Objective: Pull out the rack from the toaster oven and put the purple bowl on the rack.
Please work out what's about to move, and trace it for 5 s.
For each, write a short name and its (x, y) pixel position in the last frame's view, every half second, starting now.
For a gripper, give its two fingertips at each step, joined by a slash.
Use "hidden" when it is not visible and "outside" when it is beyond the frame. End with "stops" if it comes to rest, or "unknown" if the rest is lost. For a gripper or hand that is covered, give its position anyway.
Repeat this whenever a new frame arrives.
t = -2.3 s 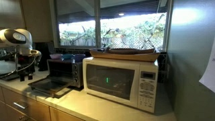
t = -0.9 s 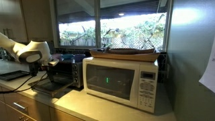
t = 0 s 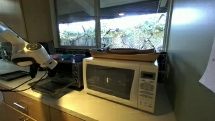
gripper: (54, 76)/(53, 68) (55, 70)/(54, 61) (57, 67)/(56, 58) (57, 67)/(56, 58) (57, 68)/(56, 59) (57, 73)/(55, 64) (58, 74)/(57, 66) (62, 75)/(62, 66) (66, 73)/(66, 66) (68, 73)/(68, 68) (69, 73)/(68, 69)

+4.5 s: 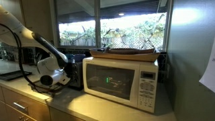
gripper: (68, 73)/(68, 68) (68, 73)/(68, 69) (69, 72)/(69, 71) (68, 72)/(68, 72) (68, 72)/(68, 71) (67, 72)/(67, 72) (66, 73)/(66, 72) (65, 73)/(65, 73) (63, 74)/(63, 73) (62, 75)/(62, 74) (61, 75)/(61, 75)

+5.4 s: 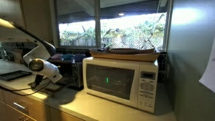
gripper: (61, 75)/(61, 75) (61, 75)/(61, 75) (60, 76)/(61, 75) (60, 80)/(62, 73) (57, 76)/(58, 66) (47, 77)/(46, 68) (47, 75)/(46, 67) (46, 65)/(44, 57) (48, 53)/(45, 47) (50, 51)/(46, 46) (54, 51)/(49, 49)

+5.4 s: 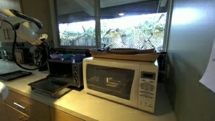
light purple bowl: (56, 56) (56, 56) (56, 56) (55, 56) (53, 55) (51, 54) (54, 55) (54, 54) (51, 54) (47, 57) (44, 61)
gripper: (59, 54)/(54, 53) (61, 55)/(58, 55) (59, 56)/(58, 56) (58, 53)/(58, 53) (55, 52)/(55, 52) (55, 53)/(54, 53) (57, 55)/(57, 54) (57, 54)/(56, 54) (53, 54)/(53, 54) (53, 54)/(53, 54) (50, 55)/(49, 55)

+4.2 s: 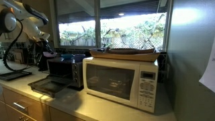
light purple bowl: (50, 54) (46, 58) (42, 62) (44, 67) (49, 69) (53, 70) (57, 71) (60, 71) stops
gripper: (53, 54)/(53, 54) (53, 54)/(52, 54) (48, 59)/(48, 59) (50, 64)/(50, 64) (54, 68)/(54, 68) (56, 68)/(55, 68) (58, 70)/(58, 70) (60, 72)/(61, 71) (59, 68)/(60, 65) (54, 63)/(52, 59) (45, 62)/(40, 58)

